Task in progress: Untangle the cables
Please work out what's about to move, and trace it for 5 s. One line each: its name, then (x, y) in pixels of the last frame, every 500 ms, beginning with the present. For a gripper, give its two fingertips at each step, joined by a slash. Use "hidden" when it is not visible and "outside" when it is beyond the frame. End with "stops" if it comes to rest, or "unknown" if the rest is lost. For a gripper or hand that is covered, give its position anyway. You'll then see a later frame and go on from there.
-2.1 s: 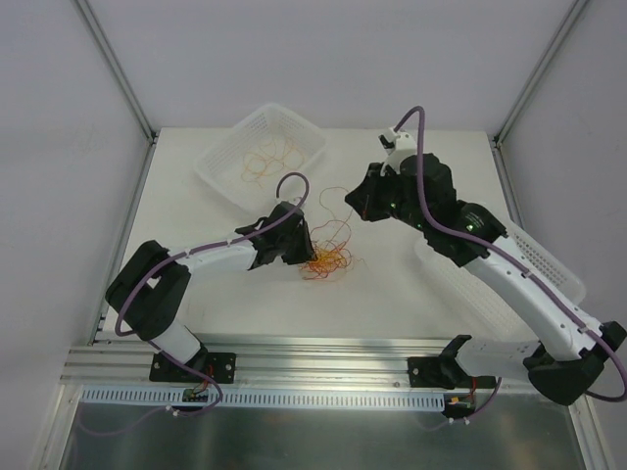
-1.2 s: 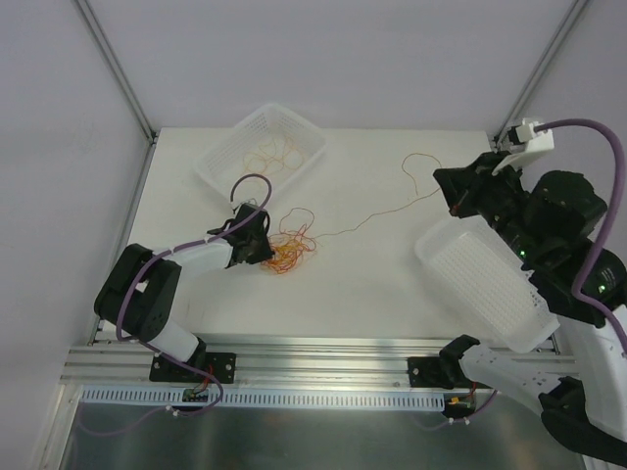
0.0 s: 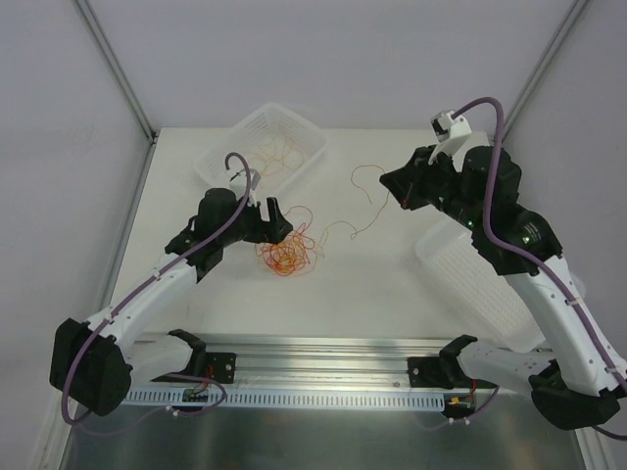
thin yellow cable: (362, 209) (354, 216) (349, 220) (350, 216) (352, 189) (305, 153) (263, 142) (265, 162) stops
robot's left gripper: (265, 221)/(292, 226) (318, 210)/(336, 237) (358, 232)/(360, 235) (367, 217)/(367, 218) (359, 160)/(360, 161) (312, 88)/(313, 88) (266, 107)/(273, 109) (244, 150)/(272, 153) (259, 222)/(287, 230) (273, 216)/(291, 236) (279, 230)/(287, 244)
robot's right gripper: (383, 176)/(383, 176) (362, 184)/(362, 184) (363, 190)/(363, 190) (367, 197)/(400, 192) (408, 205)/(445, 201) (406, 212)/(444, 208) (402, 222)/(440, 215) (382, 233)/(417, 224) (347, 241)/(376, 233) (337, 246)/(365, 238) (339, 245)/(368, 237)

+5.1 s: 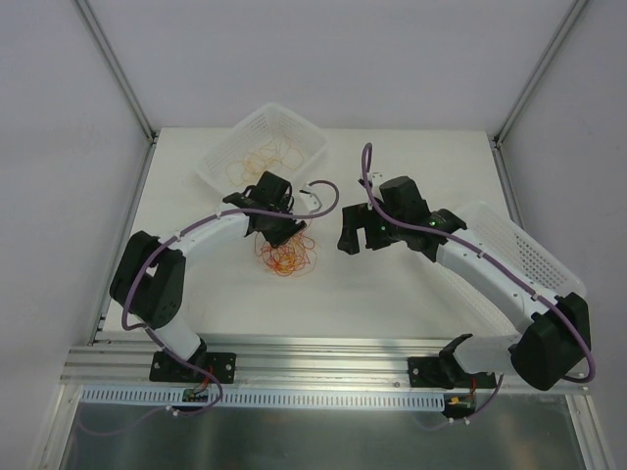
red-orange cable tangle: (287, 249) (287, 249) (287, 249) (290, 249) (293, 249) (300, 248) (322, 249) (335, 254) (339, 255) stops
thin yellow cable: (285, 254) (285, 254) (285, 254) (289, 246) (292, 236) (288, 216) (266, 182) hidden hidden (202, 185) (210, 153)
thin yellow cable: (285, 255) (285, 255) (285, 255) (290, 255) (293, 255) (302, 255) (325, 256) (329, 258) stops
thin yellow cable: (290, 258) (290, 258) (290, 258) (293, 259) (297, 261) (308, 263) (340, 266) (363, 268) (371, 268) stops
robot's left gripper: (280, 231)/(286, 241) (282, 236)/(285, 241) (284, 239)/(285, 239) (298, 220)/(299, 220) (298, 197)/(299, 198) (293, 179)/(294, 179) (221, 152)/(222, 152) (144, 164)/(146, 164) (161, 173)/(163, 174) (177, 133)/(179, 133) (203, 87)/(205, 88)
robot's right gripper: (339, 245)/(368, 237) (337, 245)/(365, 237) (330, 241)/(358, 235) (322, 239)/(348, 240) (306, 251)/(329, 254) (312, 254)/(317, 255) (362, 250)/(362, 250) (381, 248)/(381, 248) (372, 238)/(379, 239) (358, 229)/(388, 229) (357, 231)/(387, 227)

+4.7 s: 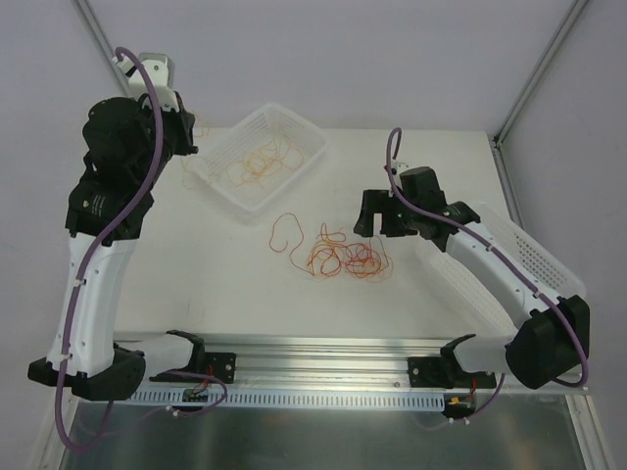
red-orange cable tangle: (340, 255) (340, 255) (340, 255) (340, 255) (340, 255) (340, 255) (340, 255) (340, 255) (339, 255) (338, 253) (320, 240)
thin yellow cable: (193, 156) (224, 150) (253, 147) (260, 159) (263, 164) (263, 164) (263, 164) (263, 164) (263, 164) hidden (263, 164)
thin yellow cable: (330, 258) (330, 258) (330, 258) (330, 258) (330, 258) (330, 258) (330, 258) (330, 258) (324, 250) (321, 227) (276, 188)
robot's left gripper: (191, 114)/(192, 114) (218, 72)/(219, 72) (230, 86)/(232, 86) (223, 135)/(258, 136) (273, 206)/(303, 215) (301, 245)/(320, 255) (314, 255)/(318, 258) (314, 258)/(316, 260) (317, 243)/(318, 244) (320, 199)/(321, 200) (256, 141)/(257, 141)
robot's right gripper: (356, 229)/(386, 228) (360, 231)/(390, 226) (366, 243)/(396, 236) (368, 244)/(399, 238) (360, 246)/(390, 243) (357, 252)/(387, 251) (361, 256)/(390, 255) (358, 257)/(387, 255) (354, 256)/(384, 255) (351, 265)/(377, 266) (360, 268)/(370, 270)

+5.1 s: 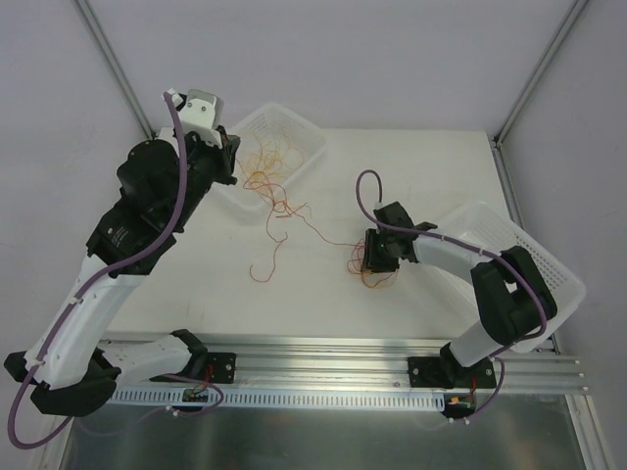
red-orange cable tangle: (313, 235) (324, 247) (337, 256) (337, 256) (337, 256) (338, 256) (339, 256) (341, 252) (339, 254) (339, 260) (338, 260)
thin yellow cable: (260, 176) (276, 194) (301, 210) (305, 208) (306, 205) (304, 201) (302, 198) (270, 176) (261, 174) (300, 189) (308, 186)
robot's left gripper: (238, 136)/(239, 137) (270, 164)/(271, 164) (290, 172)/(291, 173) (298, 170)/(299, 170) (300, 169)/(301, 170) (303, 170)/(304, 171) (299, 167)/(300, 168) (238, 133)/(240, 133) (234, 130)/(235, 131) (289, 147)/(290, 148) (296, 145)/(297, 145)
robot's right gripper: (363, 269)/(371, 270) (353, 249)/(373, 248) (324, 233)/(344, 227) (320, 233)/(341, 229) (321, 235)/(337, 231) (317, 242)/(329, 234) (326, 238)/(326, 238) (375, 248)/(375, 248) (377, 246)/(379, 246) (335, 243)/(356, 237) (306, 241)/(326, 232)

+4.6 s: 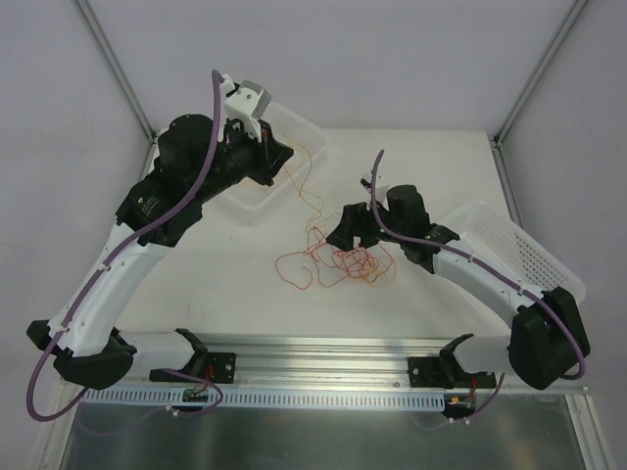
thin yellow cable: (306, 189) (309, 185) (289, 178) (246, 170) (237, 158) (248, 152) (253, 171) (253, 176) stops
robot's left gripper: (292, 148)/(293, 149) (300, 146)/(301, 147) (293, 143)/(294, 143) (213, 139)/(214, 139) (224, 120)/(226, 120) (233, 90)/(234, 90) (235, 147)/(261, 145) (273, 175)/(303, 183) (327, 234)/(353, 245) (337, 255)/(350, 260) (335, 260)/(335, 260)
robot's right gripper: (327, 239)/(348, 232) (305, 240)/(324, 232) (319, 226)/(319, 226) (373, 241)/(373, 241) (360, 233)/(384, 236) (364, 236)/(394, 234) (371, 245)/(401, 242) (369, 250)/(398, 250) (368, 265)/(391, 270) (368, 267)/(390, 277) (373, 272)/(377, 274)

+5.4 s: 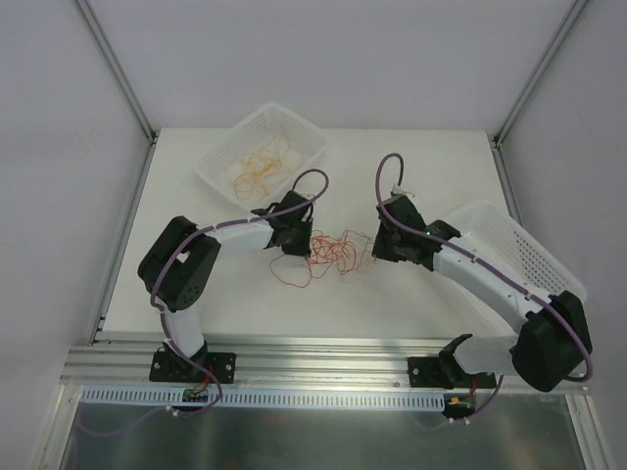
red-orange cable tangle: (326, 255) (317, 249) (314, 255) (310, 261) (309, 265) (309, 264) (309, 262) (305, 261) (304, 261) (308, 262) (314, 270)
thin yellow cable: (361, 258) (393, 207) (378, 220) (363, 233) (350, 236) (347, 233) (365, 233) (376, 228) (383, 225) (371, 226) (356, 235)
robot's left gripper: (308, 255)/(309, 255) (303, 254)/(303, 254) (299, 254)/(300, 254) (283, 254)/(296, 255) (308, 242)/(327, 255) (333, 255)/(341, 263) (325, 256)/(325, 257) (289, 254)/(290, 254) (273, 263)/(273, 263) (271, 270)/(288, 270) (303, 219)/(318, 232)
robot's right gripper: (375, 252)/(375, 252) (423, 186)/(423, 186) (473, 174)/(473, 174) (373, 233)/(373, 233) (359, 230)/(359, 230) (355, 226)/(355, 226) (376, 228)/(376, 228) (396, 232)/(396, 232) (412, 214)/(412, 214) (393, 213)/(393, 213) (369, 216)/(369, 216)

